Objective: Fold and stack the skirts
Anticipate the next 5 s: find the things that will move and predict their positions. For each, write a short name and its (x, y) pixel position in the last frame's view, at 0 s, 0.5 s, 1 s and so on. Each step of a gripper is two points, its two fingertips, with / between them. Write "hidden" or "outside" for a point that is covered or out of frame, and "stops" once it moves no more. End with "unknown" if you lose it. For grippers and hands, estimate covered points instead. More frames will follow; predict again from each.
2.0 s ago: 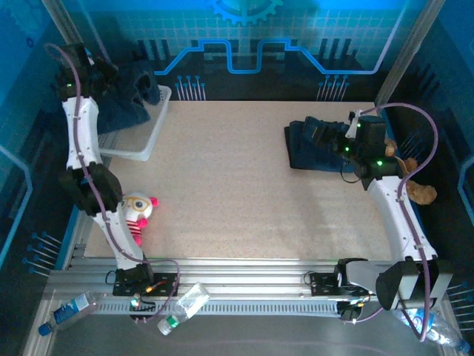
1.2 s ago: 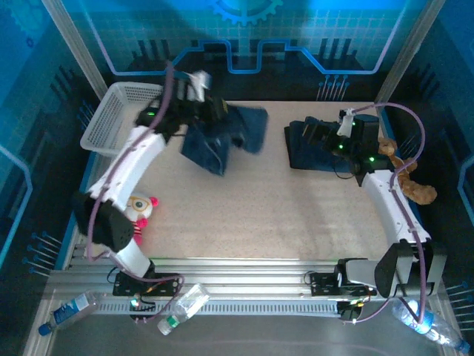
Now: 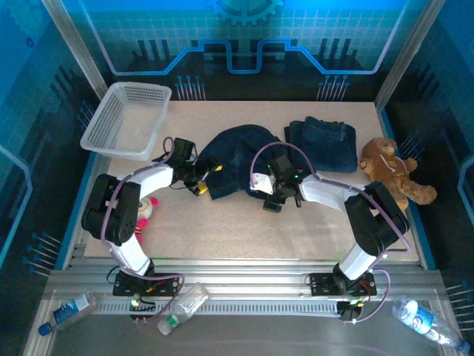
dark blue denim skirt: (248, 161) (247, 157) (181, 131) (221, 169) (231, 174) (233, 174) (234, 175) (234, 175) (233, 173) (232, 169) (231, 165)
robot's left gripper: (207, 187)/(219, 170) (209, 171)/(209, 170) (168, 76)/(169, 76) (243, 114)/(249, 113) (208, 127)/(229, 117) (199, 183)/(215, 167) (195, 183)/(213, 168) (167, 187)/(186, 175) (180, 184)/(182, 183) (162, 159)/(162, 159) (182, 138)/(182, 138)
robot's right gripper: (267, 203)/(273, 179) (262, 182)/(263, 180) (216, 154)/(217, 151) (253, 180)/(255, 180) (268, 172)/(291, 178) (255, 169)/(276, 171) (266, 163)/(284, 160) (272, 182)/(285, 181) (277, 187)/(281, 187) (279, 157)/(279, 157) (269, 144)/(282, 145)

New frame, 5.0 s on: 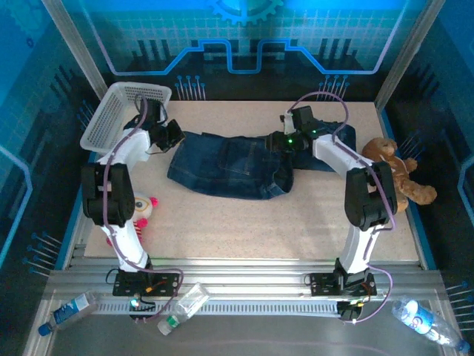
dark blue denim skirt: (231, 165) (232, 166) (232, 167) (233, 168) (237, 172) (238, 173) (232, 163) (224, 157) (222, 158) (223, 149) (217, 124)
robot's left gripper: (182, 138)/(182, 138) (182, 146)/(182, 146) (180, 147)/(180, 146) (166, 153)/(178, 142) (170, 193)/(182, 183) (178, 201)/(185, 196) (168, 175)/(168, 175) (141, 120)/(141, 119) (146, 117)/(146, 117) (150, 139)/(150, 139) (130, 76)/(130, 76)
robot's right gripper: (269, 144)/(282, 145) (264, 181)/(278, 181) (264, 182)/(268, 182) (278, 177)/(278, 177) (285, 180)/(285, 180) (285, 180)/(286, 180) (285, 166)/(285, 166) (294, 126)/(294, 126) (292, 127)/(293, 127) (300, 123)/(300, 123) (298, 88)/(298, 88)

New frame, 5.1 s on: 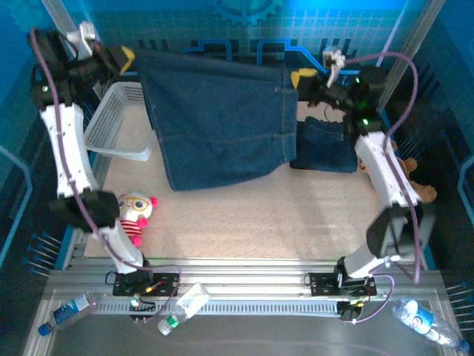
dark blue denim skirt: (216, 119) (211, 125) (215, 147) (219, 161) (219, 161) (224, 162) (229, 169) (230, 170) (223, 178) stops
robot's left gripper: (130, 55)/(130, 55) (133, 61)/(133, 61) (124, 184)/(137, 161) (154, 163)/(171, 145) (176, 169)/(193, 153) (188, 184)/(204, 167) (193, 197)/(209, 179) (198, 153)/(214, 137) (186, 172)/(200, 154) (188, 124)/(203, 107) (186, 131)/(200, 116)
robot's right gripper: (294, 75)/(294, 75) (283, 84)/(283, 84) (271, 194)/(281, 173) (260, 164)/(279, 159) (230, 169)/(251, 172) (241, 187)/(264, 191) (254, 179)/(278, 183) (249, 147)/(270, 154) (237, 159)/(257, 167) (249, 124)/(268, 134) (247, 134)/(266, 143)

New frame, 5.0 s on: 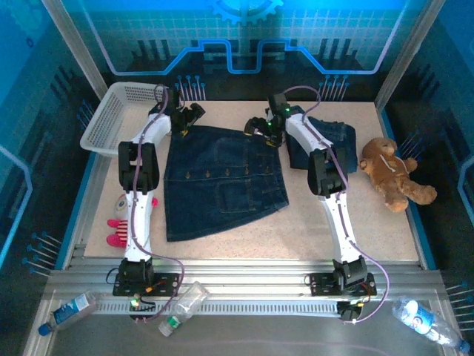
dark blue denim skirt: (221, 180) (223, 179) (222, 178) (221, 177) (220, 168) (219, 162) stops
robot's left gripper: (186, 131)/(200, 116) (184, 130)/(197, 114) (190, 123)/(205, 107) (195, 164)/(212, 148) (193, 155)/(209, 141) (189, 154)/(206, 139) (171, 197)/(186, 177) (161, 205)/(174, 182) (157, 215)/(170, 194) (160, 219)/(167, 207) (160, 216)/(161, 214)
robot's right gripper: (247, 134)/(266, 143) (252, 133)/(270, 143) (251, 131)/(272, 140) (244, 167)/(267, 175) (241, 169)/(262, 177) (247, 170)/(269, 179) (264, 188)/(279, 199) (264, 189)/(278, 201) (272, 198)/(272, 198) stops

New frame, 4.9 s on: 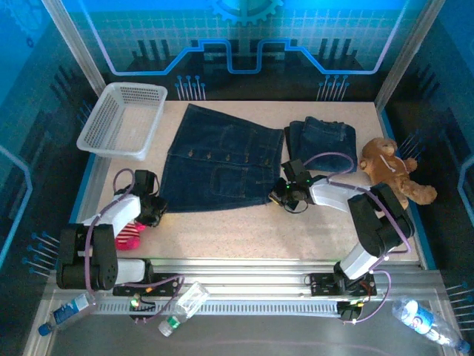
dark blue denim skirt: (219, 162) (220, 162) (220, 162) (220, 161) (219, 158) (220, 153) (221, 148) (221, 146) (221, 154) (220, 162) (218, 165)
robot's left gripper: (160, 218)/(163, 214) (156, 203)/(163, 192) (158, 213)/(166, 196) (162, 214)/(164, 210) (155, 193)/(155, 193) (154, 125)/(154, 125) (169, 113)/(170, 113) (176, 122)/(192, 105) (193, 168)/(207, 151) (181, 171)/(195, 153) (204, 180)/(211, 159)
robot's right gripper: (273, 197)/(273, 198) (274, 198)/(274, 198) (273, 198)/(274, 199) (273, 199)/(274, 199) (275, 193)/(275, 193) (277, 147)/(278, 148) (278, 143)/(278, 143) (267, 122)/(283, 137) (246, 149)/(265, 159) (233, 162)/(254, 171) (212, 140)/(228, 152)

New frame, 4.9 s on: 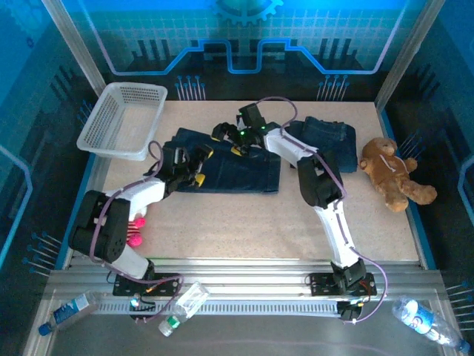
dark blue denim skirt: (218, 165) (217, 164) (218, 164) (218, 165) (219, 165) (220, 165) (220, 165) (222, 164) (214, 163) (204, 164) (200, 166)
robot's left gripper: (203, 175)/(210, 154) (201, 186)/(208, 165) (199, 158)/(213, 143) (215, 178)/(216, 177) (217, 184)/(217, 184) (219, 185)/(219, 184) (220, 185)/(220, 185) (210, 178)/(217, 171) (181, 181)/(186, 177) (182, 180)/(186, 177) (160, 178)/(169, 169)
robot's right gripper: (213, 138)/(231, 150) (215, 134)/(231, 146) (259, 166)/(279, 180) (262, 182)/(275, 198) (266, 184)/(275, 197) (265, 183)/(274, 195) (266, 176)/(274, 188) (279, 180)/(280, 181) (249, 148)/(251, 148) (190, 173)/(191, 171) (182, 181)/(190, 174)

